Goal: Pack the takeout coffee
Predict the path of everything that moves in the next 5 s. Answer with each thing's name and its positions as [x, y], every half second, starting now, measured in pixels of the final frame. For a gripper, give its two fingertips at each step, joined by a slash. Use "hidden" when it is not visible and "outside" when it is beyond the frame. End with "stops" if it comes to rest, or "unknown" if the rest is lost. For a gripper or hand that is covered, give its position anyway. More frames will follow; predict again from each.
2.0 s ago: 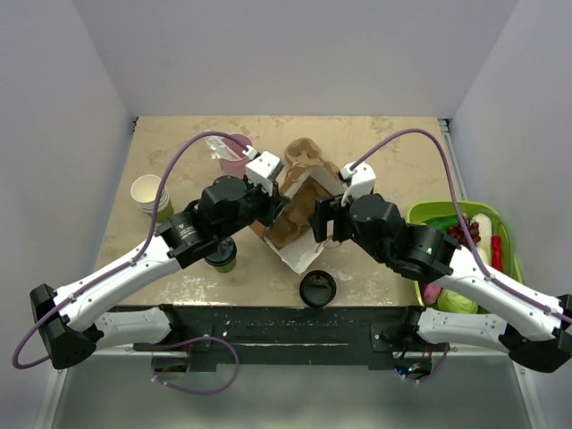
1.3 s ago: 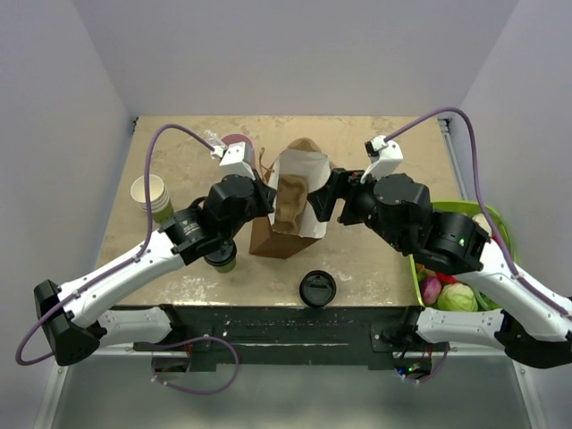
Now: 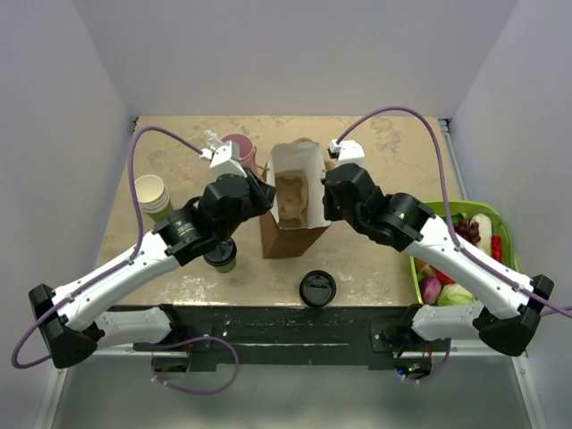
brown paper bag: [294, 201] [299, 195] [306, 214] [305, 214] [309, 221] [306, 219] [305, 222] [304, 221] [308, 222] stops
pulp cup carrier: [290, 205] [302, 198] [306, 215] [308, 215] [313, 219] [310, 217] [310, 221] stops
robot's left gripper: [272, 189]/[275, 188] [255, 187]/[286, 191] [265, 171]/[297, 187] [266, 191]/[290, 201] [249, 174]/[283, 190] [269, 191]/[278, 195] [268, 191]/[268, 191] [269, 192]/[269, 192] [274, 196]/[274, 196] [274, 194]/[274, 194] [280, 193]/[280, 193]
robot's right gripper: [326, 198]/[326, 198] [329, 187]/[329, 187] [335, 189]/[335, 189] [333, 193]/[333, 193] [333, 194]/[333, 194] [331, 194]/[331, 193] [321, 212]/[345, 182] [301, 212]/[305, 206] [302, 231]/[303, 230] [320, 231]/[320, 230] [331, 238]/[331, 237]

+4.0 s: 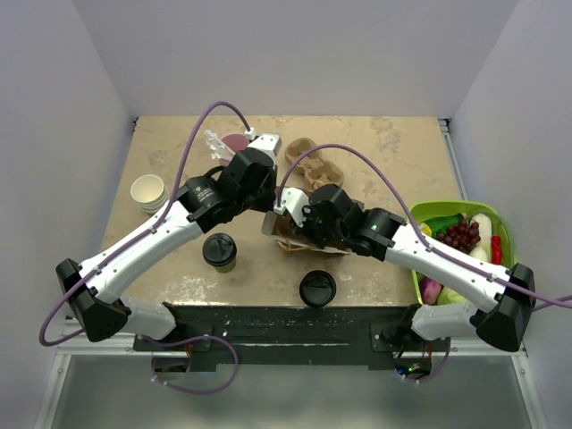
brown paper bag: [308, 222] [309, 222] [310, 222] [311, 222] [315, 222] [319, 223] [320, 227] [316, 226] [313, 225] [309, 222] [306, 227]
robot's left gripper: [274, 196]/[274, 196] [274, 194]/[274, 194] [280, 193]/[280, 193] [277, 192]/[277, 192] [285, 193]/[285, 193] [281, 199]/[281, 199] [282, 193]/[282, 193] [284, 190]/[284, 190] [278, 191]/[278, 191] [274, 192]/[274, 192] [288, 187]/[288, 187]
robot's right gripper: [303, 231]/[304, 230] [321, 231]/[321, 230] [331, 238]/[331, 237] [332, 238]/[332, 237] [319, 221]/[320, 219] [300, 217]/[301, 216] [308, 227]/[310, 223] [312, 236]/[313, 235] [321, 233]/[322, 233] [322, 228]/[324, 227] [314, 248]/[325, 232]

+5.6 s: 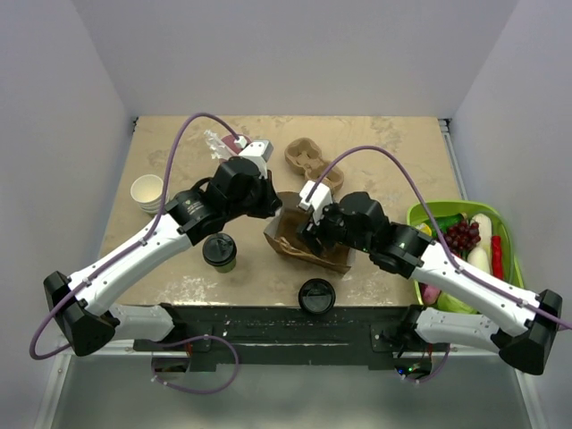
brown paper bag: [310, 233] [309, 230] [309, 228] [307, 229] [311, 223] [311, 221] [310, 219] [302, 205] [300, 210] [304, 228] [320, 210]
pulp cup carrier: [309, 233] [309, 229] [309, 229] hidden hidden hidden hidden hidden hidden [306, 219] [322, 207]
robot's left gripper: [280, 202]/[280, 202] [273, 198]/[273, 198] [272, 206]/[272, 206] [268, 221]/[268, 221] [268, 224]/[269, 225] [253, 226]/[277, 232] [255, 226]/[275, 229] [271, 214]/[296, 234] [254, 210]/[286, 227] [257, 213]/[291, 224] [243, 208]/[277, 218]
robot's right gripper: [297, 235]/[310, 214] [349, 189]/[378, 187] [340, 246]/[357, 244] [346, 252]/[347, 252] [349, 243]/[349, 243] [349, 236]/[349, 236] [348, 237]/[348, 237] [343, 220]/[343, 219] [342, 213]/[342, 213] [345, 216]/[345, 216] [365, 206]/[366, 206]

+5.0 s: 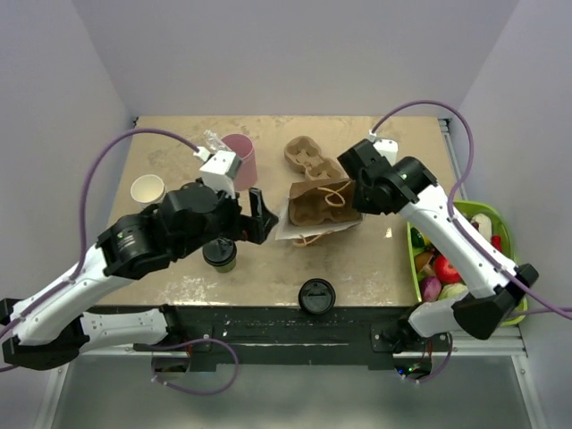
pulp cup carrier: [322, 206] [321, 200] [321, 209] [320, 218] hidden hidden hidden hidden hidden hidden hidden
robot's left gripper: [243, 208]/[277, 218] [200, 228]/[236, 225] [271, 212]/[305, 216] [264, 199]/[297, 201] [221, 198]/[255, 193] [161, 234]/[191, 217] [159, 249]/[186, 228] [178, 252]/[202, 234] [185, 252]/[207, 236] [190, 254]/[211, 238] [195, 256]/[214, 242]
robot's right gripper: [365, 206]/[366, 206] [364, 188]/[364, 188] [361, 216]/[361, 216] [349, 215]/[358, 216] [339, 183]/[372, 182] [193, 262]/[221, 231] [217, 246]/[240, 235] [222, 247]/[236, 241] [225, 243]/[233, 240] [225, 244]/[234, 242] [224, 243]/[229, 242]

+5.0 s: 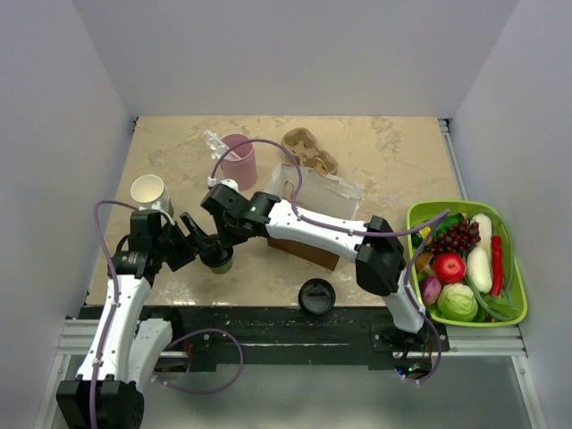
brown paper bag: [312, 215] [312, 215] [312, 215] [312, 215] [312, 215] [312, 216] [309, 210] [305, 193] [298, 191] [308, 211] [312, 220]
green coffee cup with black lid: [216, 254] [223, 225] [229, 196] [270, 158] [340, 167] [352, 187] [350, 199] [346, 197] [337, 201] [346, 221] [355, 231]
robot's left gripper: [195, 256]/[214, 242] [195, 256]/[216, 241] [159, 206]/[188, 192] [180, 179]/[208, 170] [269, 146]/[295, 166] [304, 152]/[309, 185] [317, 175]/[317, 175] [292, 159]/[292, 159] [292, 174]/[292, 174] [307, 190]/[307, 190] [320, 214]/[320, 214]
robot's right gripper: [224, 243]/[229, 242] [226, 241]/[226, 241] [228, 216]/[228, 215] [303, 141]/[304, 141] [365, 164]/[365, 164] [378, 183]/[379, 183] [374, 200]/[375, 200] [369, 190]/[369, 190] [364, 198]/[364, 198] [384, 215]/[384, 215] [378, 229]/[379, 229]

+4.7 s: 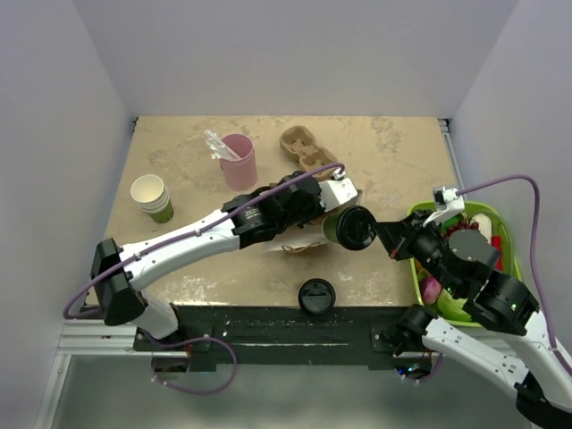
brown paper bag: [311, 217] [312, 222] [318, 224] [325, 226] [328, 229] [330, 227] [325, 228] [320, 231] stops
green coffee cup with black lid: [349, 228] [357, 233] [338, 235] [317, 236] [307, 240] [309, 240] [306, 242] [304, 242] [302, 240] [302, 238] [302, 236]
robot's left gripper: [313, 200]/[313, 200] [320, 213]/[320, 213] [319, 211]/[319, 211] [321, 210]/[321, 210] [328, 214]/[328, 214] [329, 216]/[329, 216] [322, 216]/[322, 216] [316, 223]/[316, 223] [314, 227]/[314, 227] stops
robot's right gripper: [374, 222]/[374, 222] [379, 228]/[380, 228] [352, 231]/[352, 231] [331, 227]/[332, 227] [320, 231]/[321, 231] [320, 230]/[320, 230] [315, 233]/[315, 233] [310, 235]/[310, 235] [302, 236]/[302, 235] [297, 236]/[297, 235] [293, 231]/[293, 231]

